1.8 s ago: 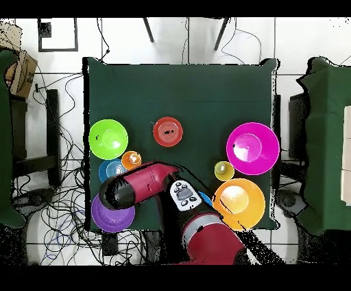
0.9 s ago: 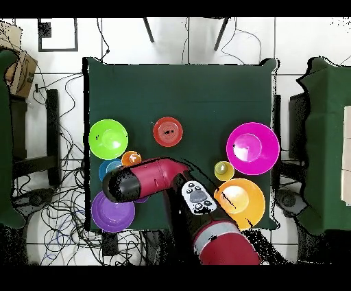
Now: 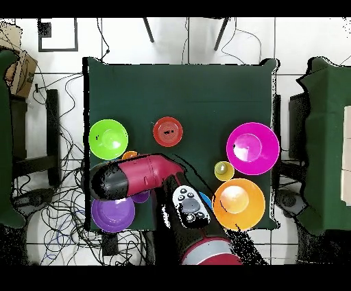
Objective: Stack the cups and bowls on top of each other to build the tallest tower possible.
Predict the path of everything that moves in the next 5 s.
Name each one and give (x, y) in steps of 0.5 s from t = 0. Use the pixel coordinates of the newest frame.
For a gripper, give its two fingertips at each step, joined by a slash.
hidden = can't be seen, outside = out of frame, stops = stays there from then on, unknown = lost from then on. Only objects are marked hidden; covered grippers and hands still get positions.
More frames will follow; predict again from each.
gripper: (113, 169)/(125, 168) (113, 165)/(125, 163) (119, 158)/(130, 156) (125, 154)/(136, 153) (128, 157)/(139, 155) (126, 155)/(137, 153) (125, 155)/(136, 154) (123, 159)/(134, 157) (119, 166)/(129, 164) (117, 169)/(127, 166) (118, 170)/(128, 167)

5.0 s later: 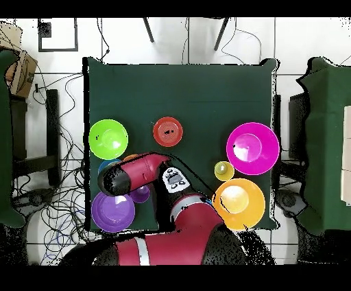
gripper: (118, 169)/(128, 167) (121, 171)/(130, 169) (126, 169)/(127, 169) (126, 168)/(127, 168) (128, 171)/(128, 171) (128, 180)/(128, 180) (132, 181)/(132, 181) (141, 175)/(141, 175) (148, 165)/(148, 165) (149, 157)/(149, 157) (155, 151)/(155, 151)

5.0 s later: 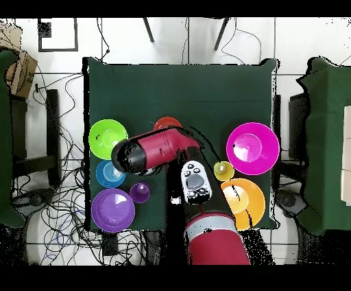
small orange cup: hidden hidden hidden hidden hidden hidden hidden (169, 139) (159, 135) hidden hidden
gripper: (155, 151)/(155, 151) (164, 150)/(164, 150) (161, 149)/(161, 149) (156, 149)/(156, 149) (155, 149)/(155, 149) (156, 149)/(156, 149) (160, 147)/(160, 147) (166, 145)/(166, 145) (155, 139)/(155, 139) (160, 152)/(160, 152) (168, 164)/(168, 164)

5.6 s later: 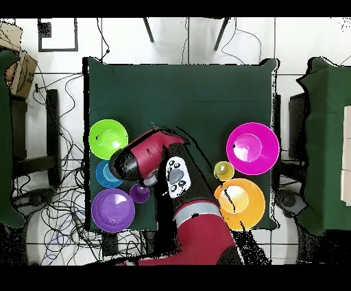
small orange cup: hidden hidden hidden hidden hidden hidden (159, 158) (157, 152) (158, 149) stops
gripper: (168, 169)/(168, 169) (164, 169)/(164, 169) (157, 169)/(157, 169) (155, 169)/(155, 169) (155, 169)/(155, 169) (155, 166)/(155, 166) (154, 159)/(154, 159) (150, 151)/(150, 151) (151, 148)/(151, 148) stops

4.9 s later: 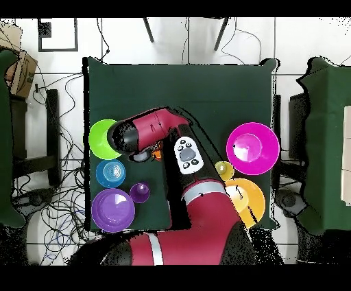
gripper: (152, 148)/(152, 148) (153, 148)/(153, 148) (156, 147)/(156, 147) (159, 147)/(159, 147) (158, 150)/(158, 150) (157, 153)/(159, 153) (153, 154)/(163, 151) (153, 155)/(163, 152) (155, 154)/(165, 151) (176, 161)/(186, 160) (180, 165)/(190, 164)

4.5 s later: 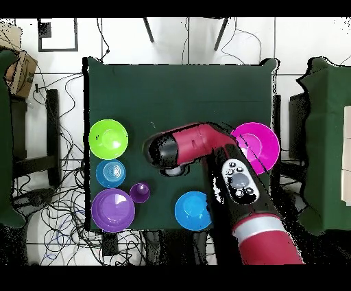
medium bright blue bowl: (194, 211) (194, 211) (194, 211) (194, 211) (194, 211) (194, 211) (194, 211) (194, 211) (194, 211) (192, 210) (190, 205)
gripper: (175, 161)/(186, 159) (180, 165)/(190, 164) (174, 172)/(185, 171) (173, 177)/(183, 176) (173, 178)/(184, 177) (187, 183)/(198, 182) (195, 185)/(207, 185) (194, 191)/(205, 190) (187, 197)/(197, 195) (182, 196)/(191, 194) (176, 197)/(185, 195)

